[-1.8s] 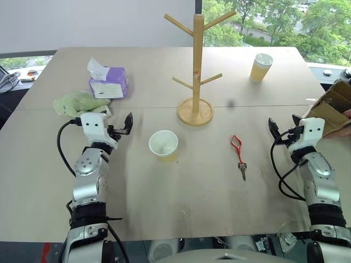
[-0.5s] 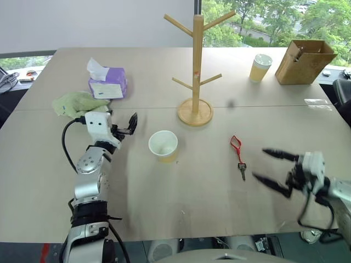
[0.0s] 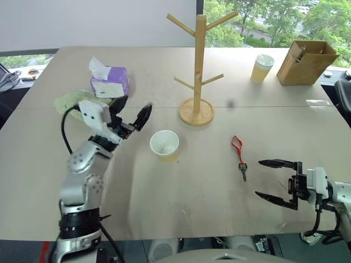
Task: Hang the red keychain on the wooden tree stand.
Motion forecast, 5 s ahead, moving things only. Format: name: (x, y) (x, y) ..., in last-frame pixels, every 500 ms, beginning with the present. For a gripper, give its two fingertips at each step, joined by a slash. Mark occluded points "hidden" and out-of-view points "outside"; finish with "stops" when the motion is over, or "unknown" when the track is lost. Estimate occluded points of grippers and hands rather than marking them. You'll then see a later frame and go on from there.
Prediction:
yellow paper cup: (164, 146) (164, 146) (164, 146) (164, 146) (164, 146) (164, 146) (165, 145) (99, 134) (37, 130) (36, 135) (34, 140)
left gripper: (128, 95)/(151, 104) (162, 113)/(183, 135) (146, 141)/(169, 157) (149, 144)/(172, 158) (151, 147)/(174, 160) (155, 146)/(178, 156) (163, 142)/(179, 147) (99, 134)/(114, 133) (38, 130)/(52, 126) (31, 132)/(49, 126) (24, 134)/(46, 126)
right gripper: (255, 192)/(258, 162) (258, 196)/(261, 167) (258, 195)/(259, 165) (256, 193)/(259, 164) (255, 192)/(258, 163) (254, 190)/(257, 162) (253, 189)/(257, 161) (251, 187)/(255, 159) (249, 184)/(253, 156) stops

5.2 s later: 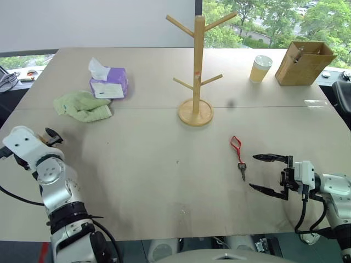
yellow paper cup: (34, 141) (34, 141) (31, 143) (31, 143) (31, 143) (31, 143) (24, 147) stops
red keychain with key: (239, 157) (239, 157) (239, 157) (239, 157) (239, 157) (239, 157) (235, 156) (232, 156) (221, 130) (209, 104) (199, 85)
left gripper: (22, 137)/(46, 128) (50, 153)/(76, 143) (137, 126)/(160, 129) (159, 141)/(173, 163) (161, 155)/(175, 179) (165, 152)/(178, 178) (165, 151)/(178, 175) (164, 151)/(177, 176) (164, 129)/(180, 152) (164, 106)/(182, 128) (165, 88)/(184, 108)
right gripper: (248, 184)/(252, 156) (249, 185)/(252, 157) (249, 171)/(257, 146) (236, 130)/(254, 122) (237, 144)/(252, 131) (224, 152)/(239, 137) (225, 154)/(235, 140) (227, 151)/(230, 147) (218, 125)/(222, 122) (210, 100)/(213, 96) (201, 81)/(205, 77)

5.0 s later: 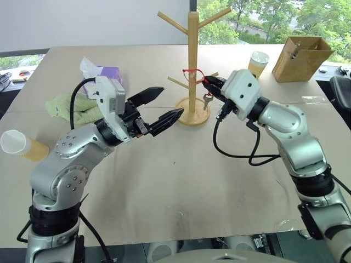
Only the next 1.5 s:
left gripper: (165, 88)/(184, 108) (156, 92)/(178, 108) (148, 95)/(171, 108) (134, 105)/(159, 111)
right gripper: (201, 81)/(205, 77) (209, 92)/(220, 82) (217, 102)/(235, 87) (232, 109)/(254, 96)

